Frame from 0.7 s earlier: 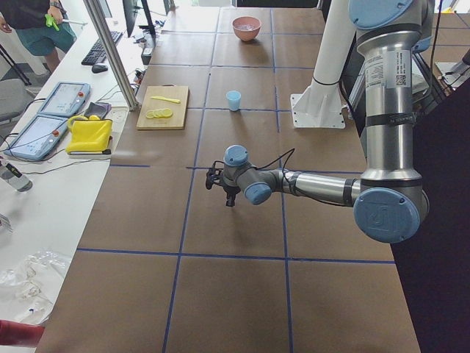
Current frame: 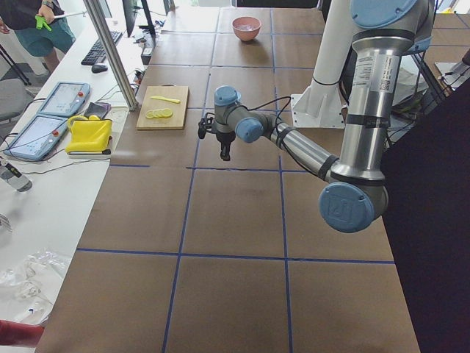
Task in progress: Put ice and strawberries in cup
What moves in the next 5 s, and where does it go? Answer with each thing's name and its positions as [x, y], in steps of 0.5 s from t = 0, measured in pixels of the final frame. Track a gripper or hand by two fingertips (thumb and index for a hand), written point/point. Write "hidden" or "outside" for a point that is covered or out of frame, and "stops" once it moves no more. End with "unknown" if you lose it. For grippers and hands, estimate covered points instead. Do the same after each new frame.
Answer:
black robot gripper: [225, 161]/[226, 160] [229, 130]/[229, 129] [231, 107]/[232, 106] [234, 100]/[235, 99] [236, 92]/[237, 92] [237, 92]/[238, 91] [227, 113]/[226, 111] [213, 142]/[209, 138] [202, 172]/[196, 168] [203, 208]/[199, 203] [205, 243]/[202, 238]
human hand on the left: [8, 30]/[7, 34] [11, 30]/[10, 34] [14, 30]/[13, 33] [18, 29]/[17, 32] [21, 27]/[21, 31] stops
human hand on the right: [40, 17]/[46, 23] [42, 15]/[47, 21] [45, 15]/[49, 21] [49, 17]/[54, 23] [54, 19]/[59, 25] [59, 20]/[63, 26] [63, 21]/[68, 26] [68, 22]/[72, 27] stops

